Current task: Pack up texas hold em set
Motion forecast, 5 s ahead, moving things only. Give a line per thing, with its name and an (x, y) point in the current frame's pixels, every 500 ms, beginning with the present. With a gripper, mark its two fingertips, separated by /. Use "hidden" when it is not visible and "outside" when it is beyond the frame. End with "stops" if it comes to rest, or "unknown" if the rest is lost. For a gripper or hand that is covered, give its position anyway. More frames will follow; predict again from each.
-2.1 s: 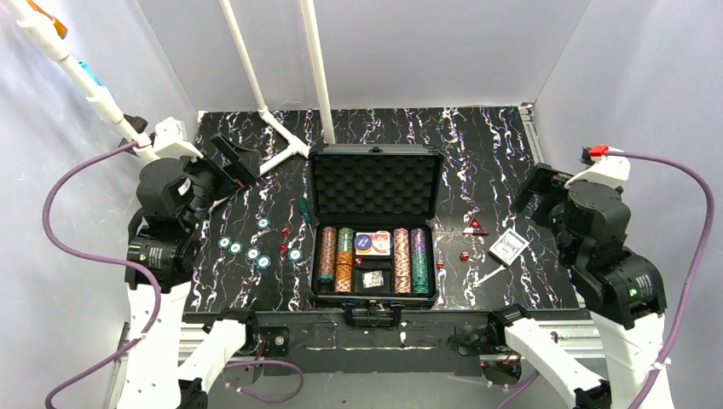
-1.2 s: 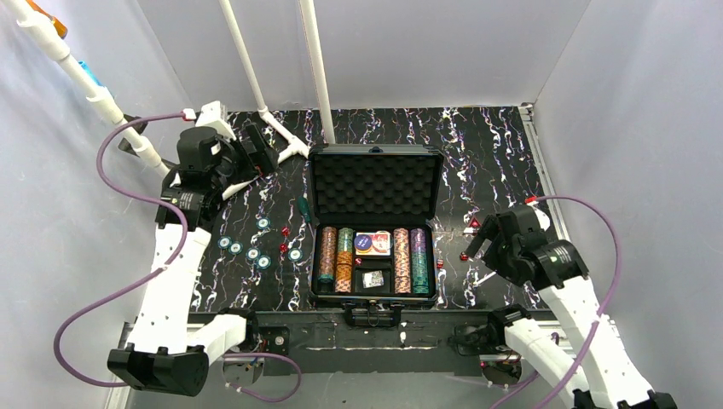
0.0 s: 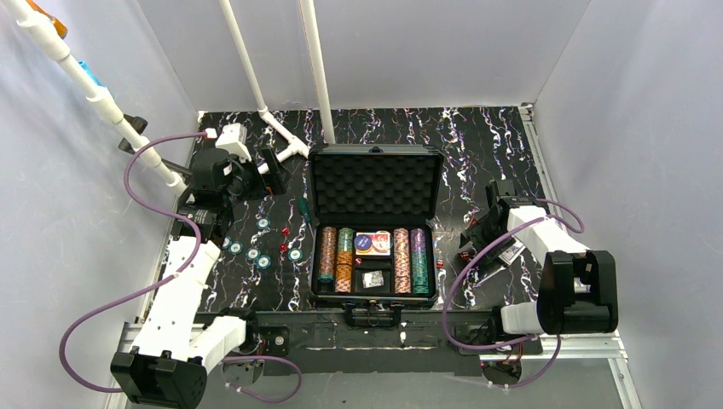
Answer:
red die: (464, 256) (464, 256) hidden (444, 242) (381, 251) hidden hidden hidden hidden hidden hidden
right gripper: (459, 250)/(470, 262) (460, 253)/(468, 261) (461, 253)/(468, 261) (440, 240)/(447, 246) (377, 249)/(385, 253) (363, 259)/(371, 262) stops

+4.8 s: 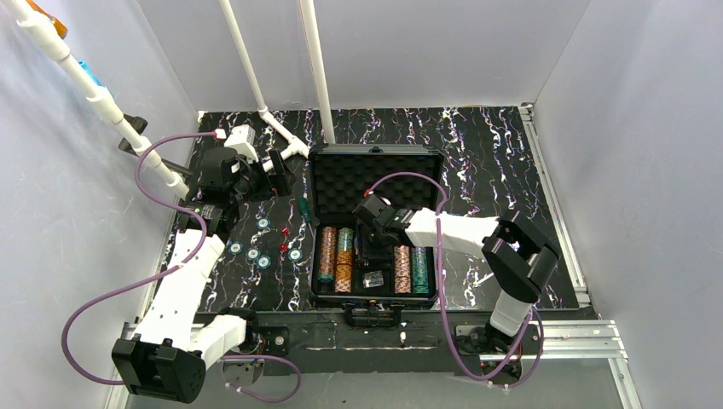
right gripper: (360, 260)/(368, 262) (362, 259)/(370, 261) (363, 258)/(371, 260) (363, 258)/(371, 261) (362, 259)/(371, 262) (362, 258)/(373, 261) (363, 259)/(374, 262) (362, 257)/(374, 260) (396, 247)/(407, 254) (439, 243)/(449, 252) (436, 249)/(444, 269)

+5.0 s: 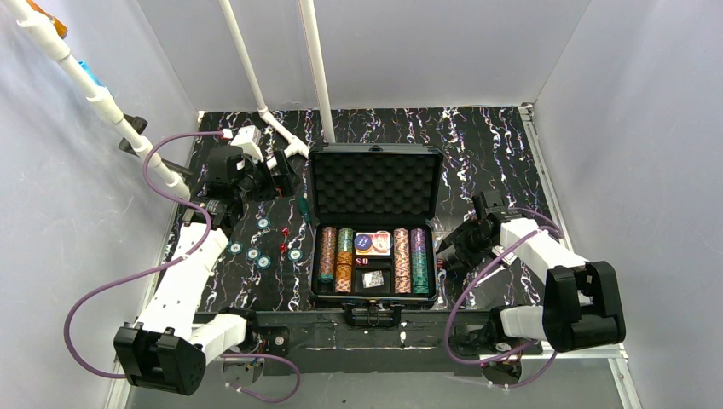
right gripper: (436, 249)/(444, 269) (436, 247)/(444, 269) (435, 247)/(443, 268) (436, 249)/(443, 269) (436, 251)/(444, 270) (436, 254)/(443, 270) (436, 258)/(443, 269) (436, 241)/(442, 247) (396, 246)/(403, 251) (376, 256)/(383, 261) (371, 260)/(378, 264)

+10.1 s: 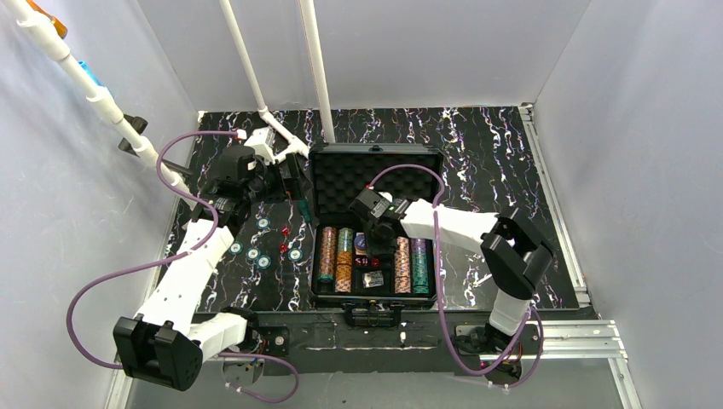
left gripper: (293, 201)/(306, 197) (293, 201)/(306, 197) (293, 201)/(306, 197) (294, 201)/(307, 198) (294, 201)/(307, 198) (294, 201)/(307, 198) (294, 202)/(307, 198) (292, 212)/(306, 209) (276, 256)/(288, 243) stops
right gripper: (371, 255)/(382, 259) (371, 254)/(382, 258) (371, 255)/(382, 259) (372, 259)/(382, 263) (370, 265)/(380, 268) (365, 267)/(376, 271) (365, 267)/(376, 271) (378, 263)/(389, 268) (393, 260)/(401, 269) stops

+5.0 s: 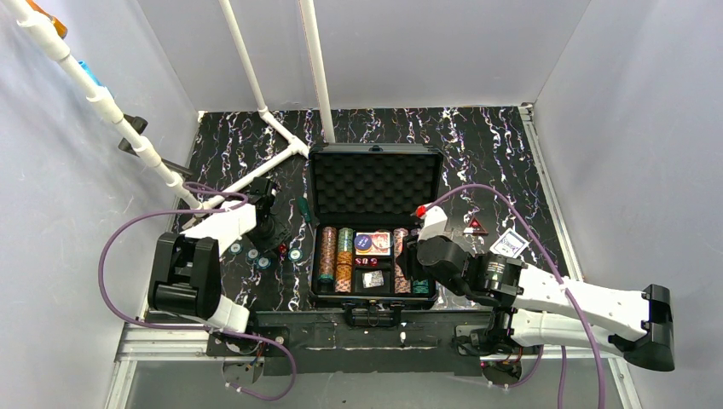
red die: (282, 249) (317, 251) hidden hidden (382, 263) stops
left gripper: (279, 252)/(286, 245) (314, 254)/(320, 247) (342, 258)/(349, 251) (364, 262)/(371, 256) (378, 265)/(386, 261) (377, 266)/(388, 260) (374, 262)/(389, 255) (338, 245)/(352, 238) (273, 232)/(284, 223) (277, 232)/(290, 226) (281, 234)/(294, 227)
right gripper: (398, 261)/(404, 272) (403, 258)/(410, 270) (408, 256)/(415, 269) (413, 256)/(420, 270) stops

